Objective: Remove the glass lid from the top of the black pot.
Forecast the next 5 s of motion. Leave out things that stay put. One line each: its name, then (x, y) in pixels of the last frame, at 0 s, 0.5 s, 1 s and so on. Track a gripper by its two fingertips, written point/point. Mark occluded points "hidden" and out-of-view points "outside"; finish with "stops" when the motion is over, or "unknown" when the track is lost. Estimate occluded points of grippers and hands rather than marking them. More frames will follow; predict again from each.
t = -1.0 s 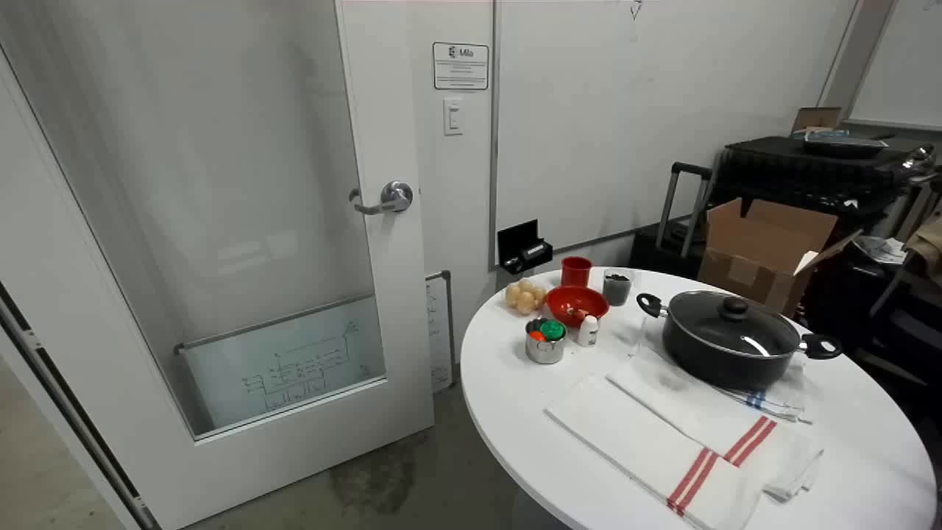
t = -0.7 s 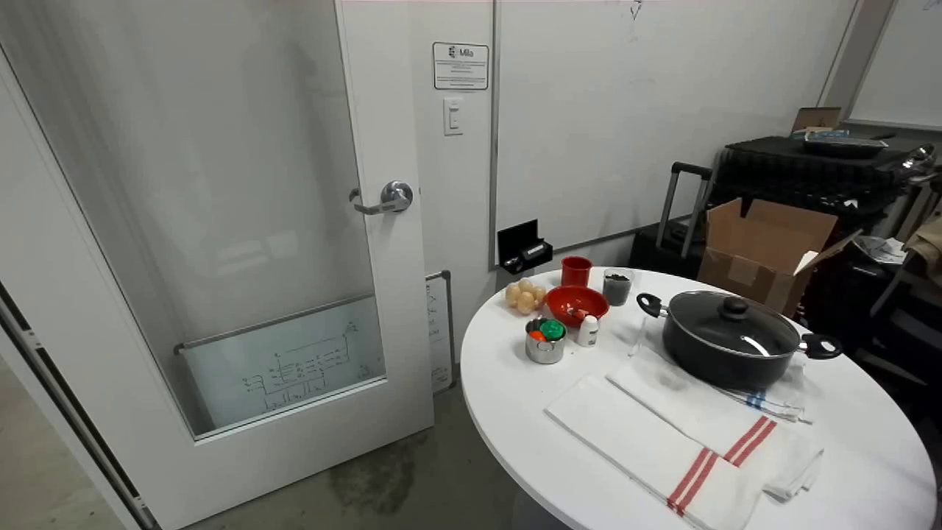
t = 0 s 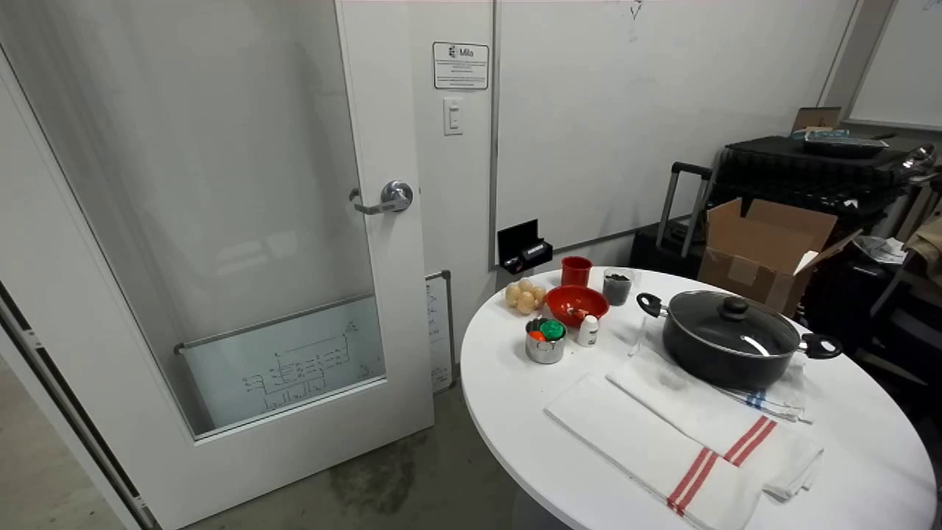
gripper: outside (924, 113)/(912, 119) (876, 187)/(856, 195) (836, 240)/(817, 248) (806, 265)/(787, 272) (780, 276)/(761, 284) (765, 287)/(744, 298) (759, 296)/(738, 308) (754, 301)/(733, 313) (749, 304)/(732, 314) (745, 307)/(734, 313)

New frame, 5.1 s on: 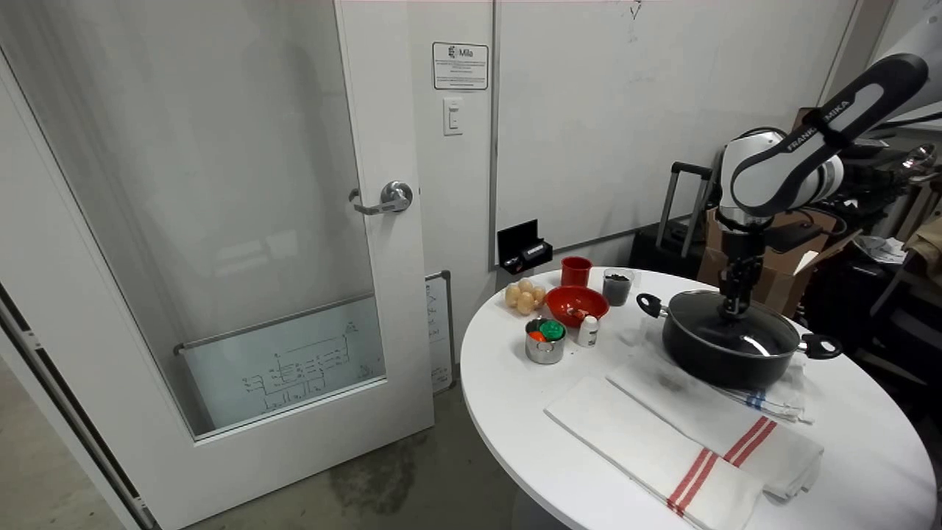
glass lid with black knob: (733, 322) (731, 314) (720, 302) (699, 306) (679, 325) (664, 353) (649, 378) (641, 391) (638, 398) stops
gripper: (745, 307)/(734, 313) (743, 299)/(732, 305) (733, 283)/(723, 289) (709, 281)/(701, 289) (686, 299)/(682, 310) (669, 328)/(666, 341) (654, 354)/(650, 367) (647, 371)/(643, 384) (646, 376)/(640, 388) (648, 374)/(640, 392) (646, 365)/(635, 388)

